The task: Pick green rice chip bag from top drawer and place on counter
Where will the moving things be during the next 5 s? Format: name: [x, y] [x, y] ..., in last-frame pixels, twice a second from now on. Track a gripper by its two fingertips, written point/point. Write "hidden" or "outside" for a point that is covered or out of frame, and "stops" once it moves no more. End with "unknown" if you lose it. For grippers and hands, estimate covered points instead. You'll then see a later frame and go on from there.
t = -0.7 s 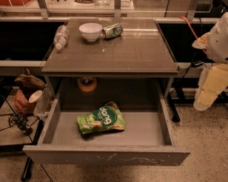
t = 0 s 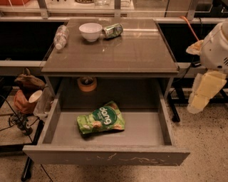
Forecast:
green rice chip bag: [102, 119] [102, 119] [102, 119] [102, 119] [102, 119] [102, 119] [102, 119] [102, 119] [101, 119] [101, 119] [101, 112]
robot gripper: [192, 111]/[187, 51] [176, 115]/[170, 60] [160, 119]/[153, 69] [145, 124]/[137, 77] [127, 128]/[118, 85] [111, 132]/[101, 91] [104, 135]/[93, 97] [101, 136]/[90, 103] [97, 132]/[90, 108] [96, 126]/[92, 111] [95, 118]/[92, 103]

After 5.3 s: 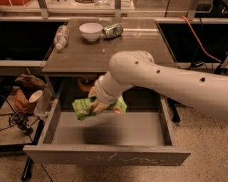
green rice chip bag: [99, 105] [95, 97] [91, 89] [97, 73] [108, 57] [111, 57] [114, 58] stops
robot gripper: [93, 111]/[89, 96] [88, 104]/[84, 89] [83, 96]/[78, 82] [90, 80]/[84, 66] [102, 64]/[95, 49] [105, 63]/[99, 49] [108, 63]/[103, 50] [109, 65]/[103, 49] [111, 69]/[102, 46] [121, 71]/[105, 31] [136, 50]/[122, 18]

